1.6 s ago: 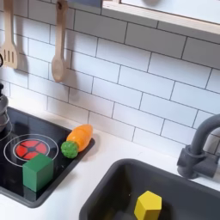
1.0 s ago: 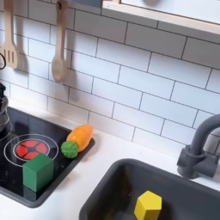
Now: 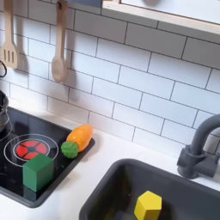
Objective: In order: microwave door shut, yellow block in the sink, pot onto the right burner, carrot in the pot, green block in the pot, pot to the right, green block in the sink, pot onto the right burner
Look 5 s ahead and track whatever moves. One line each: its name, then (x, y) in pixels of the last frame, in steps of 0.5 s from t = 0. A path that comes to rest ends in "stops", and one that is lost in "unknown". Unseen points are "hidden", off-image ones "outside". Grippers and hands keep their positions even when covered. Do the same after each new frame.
steel pot: (1, 113) (1, 114) (1, 115) (2, 118) (3, 124) (3, 129) (7, 133) (10, 134) stops
gripper: outside outside outside outside outside outside (8, 134) (13, 133) (17, 113) (39, 110) (66, 131)

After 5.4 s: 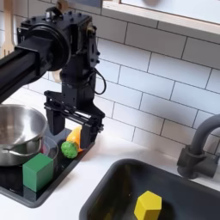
toy carrot: (77, 141) (77, 141) (77, 141) (77, 141) (77, 141) (76, 141) (70, 131) (63, 117) (42, 110) (17, 104) (3, 112)
gripper: (74, 132) (79, 132) (80, 134) (81, 136) (81, 138) (81, 138) (80, 131) (73, 115) (51, 104) (22, 97) (5, 101)

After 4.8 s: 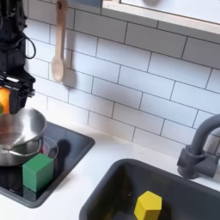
toy carrot: (1, 100) (5, 130) (7, 136) stops
green block: (38, 172) (38, 172) (38, 172) (38, 172) (38, 172) (38, 172) (38, 172) (38, 173) (43, 175) (44, 175) (46, 173)
gripper: (8, 97) (7, 109) (11, 104) (32, 114) (35, 140) (33, 157) (38, 165) (40, 167) (47, 170) (48, 169) (48, 168)

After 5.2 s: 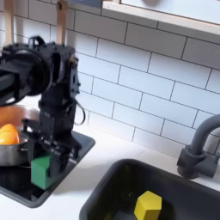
toy carrot: (6, 136) (6, 136) (6, 136) (6, 136) (1, 136) stops
green block: (46, 170) (37, 141) (27, 111) (16, 117) (20, 132) stops
gripper: (49, 164) (54, 118) (33, 101) (19, 107) (18, 119) (21, 117) (29, 114) (35, 130) (35, 135) (39, 140) (36, 153)

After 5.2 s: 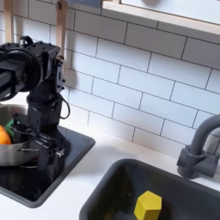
steel pot: (11, 135) (12, 135) (18, 135) (32, 137) (48, 147) (61, 155) (65, 158) (67, 159) stops
toy carrot: (2, 136) (2, 138) (9, 140) (22, 141) (36, 150) (47, 157) (50, 160) (52, 161) stops
green block: (20, 132) (19, 131) (25, 131) (40, 133) (54, 142) (65, 150) (68, 152) (70, 153) stops
gripper: (36, 154) (38, 152) (44, 139) (58, 140) (74, 159) (87, 171) (92, 176) (83, 154) (63, 126) (63, 131) (68, 138)

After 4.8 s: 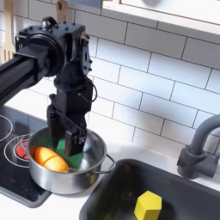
steel pot: (67, 159) (67, 159) (67, 159) (64, 159) (64, 158) (64, 158) (64, 158) (64, 158) (64, 158) (63, 158) (62, 157)
toy carrot: (52, 161) (52, 161) (54, 161) (53, 160) (53, 159) (55, 159) (58, 159) (60, 159) (61, 159) (61, 159) (58, 158)
green block: (70, 153) (70, 153) (75, 157) (73, 158) (73, 158) (93, 167) (113, 176) (130, 192) (135, 217) (142, 217) (142, 217)
gripper: (66, 136) (69, 140) (71, 150) (75, 154) (76, 153) (77, 130) (108, 131) (138, 183) (145, 203) (113, 178) (83, 133)

